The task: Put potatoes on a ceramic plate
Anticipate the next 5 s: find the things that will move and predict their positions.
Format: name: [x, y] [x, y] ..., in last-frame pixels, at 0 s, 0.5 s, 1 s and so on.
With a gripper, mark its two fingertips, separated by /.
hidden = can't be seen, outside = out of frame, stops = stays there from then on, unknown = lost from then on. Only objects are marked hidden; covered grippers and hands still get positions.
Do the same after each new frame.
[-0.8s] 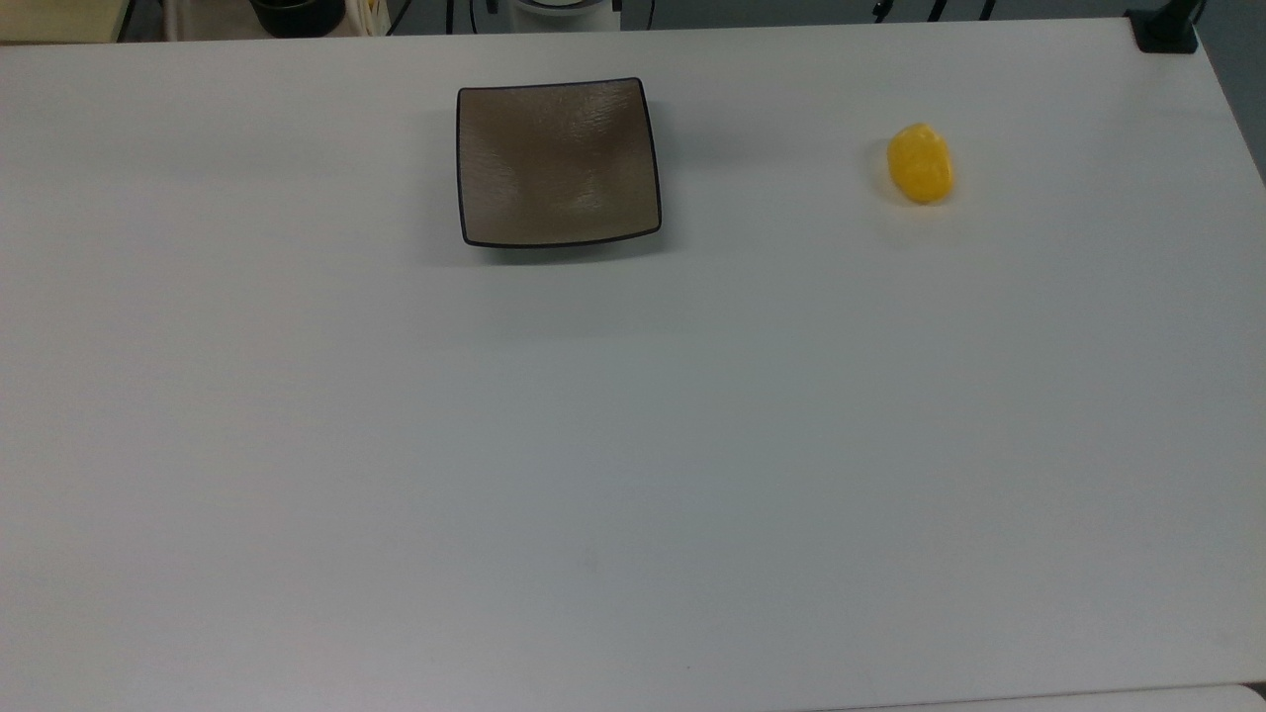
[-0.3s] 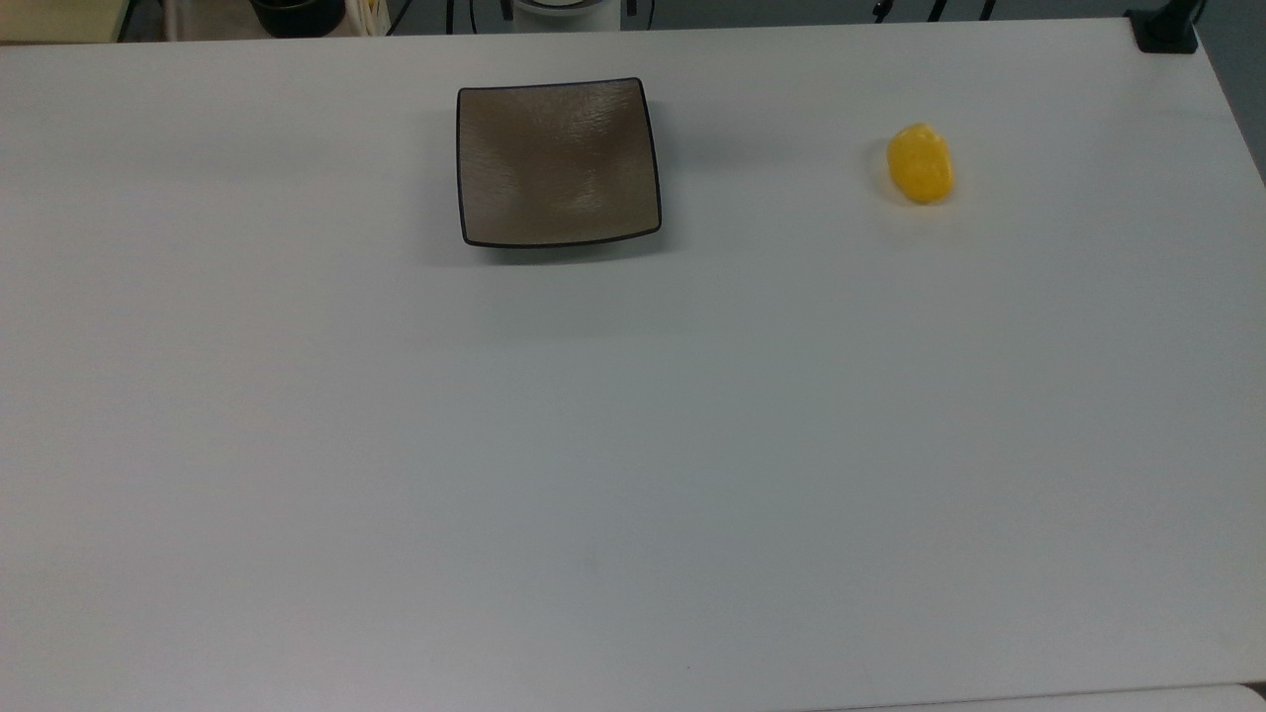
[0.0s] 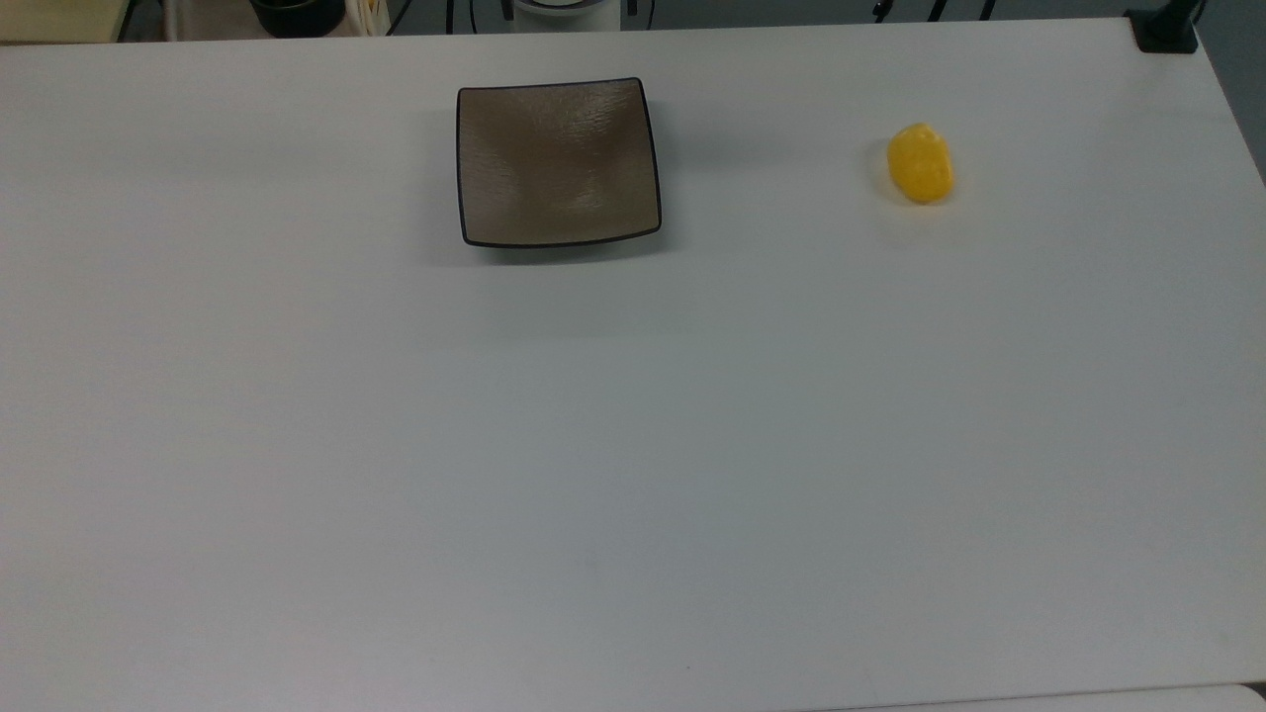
yellow potato: [920, 164] [920, 164] [920, 164] [920, 164] [920, 164] [920, 164] [920, 164] [920, 164] [924, 164] [933, 165] [953, 122]
gripper: [515, 8]/[626, 4] [577, 11]/outside outside outside [912, 38]/[996, 16] [893, 107]/[969, 87] [880, 149]/[952, 129] [885, 168]/[953, 145] [890, 180]/[939, 162] [896, 180]/[938, 164] [913, 145]/[961, 130]

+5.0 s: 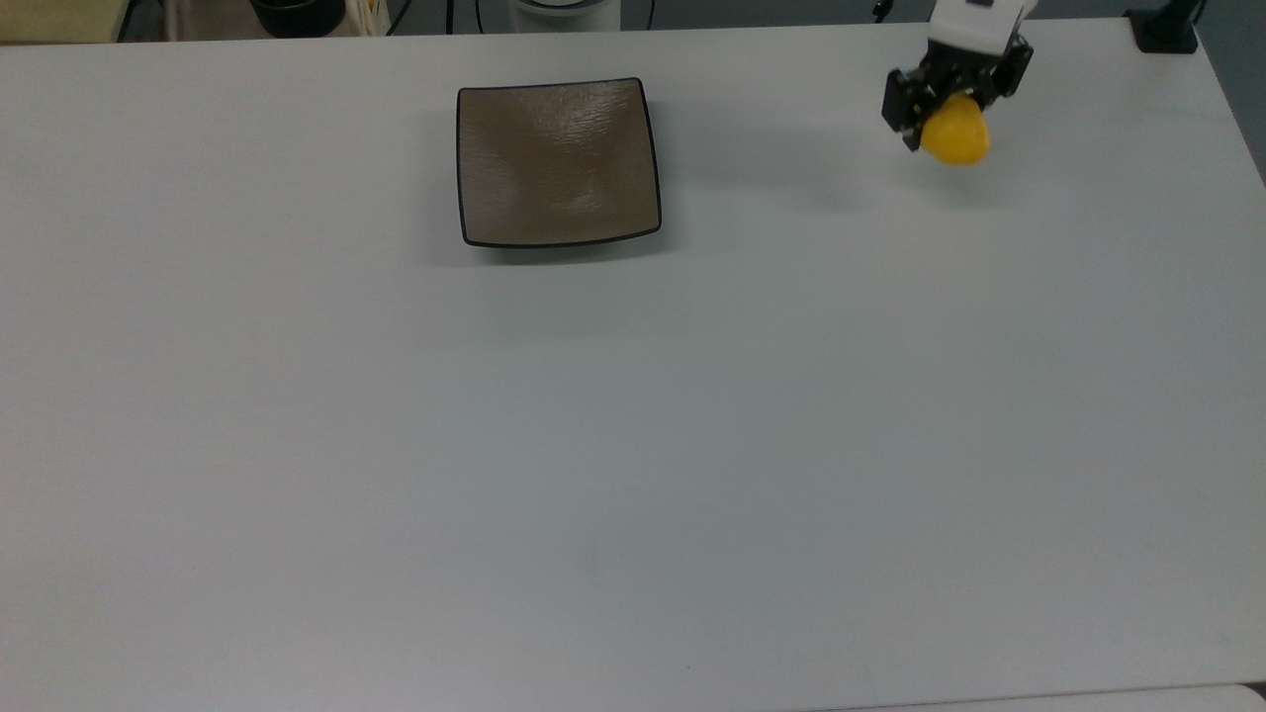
yellow potato: [955, 127] [907, 30] [779, 16] [652, 14] [584, 78] [565, 135] [548, 161] stops
gripper: [914, 149]/[962, 134] [860, 46]/[921, 36] [747, 4]/[815, 0] [612, 18]/[679, 19] [551, 78]/[611, 80] [542, 138]/[595, 140] [525, 160]/[576, 163] [504, 159]/[582, 164] [492, 137]/[581, 145] [482, 15]/[586, 28] outside/[562, 4]

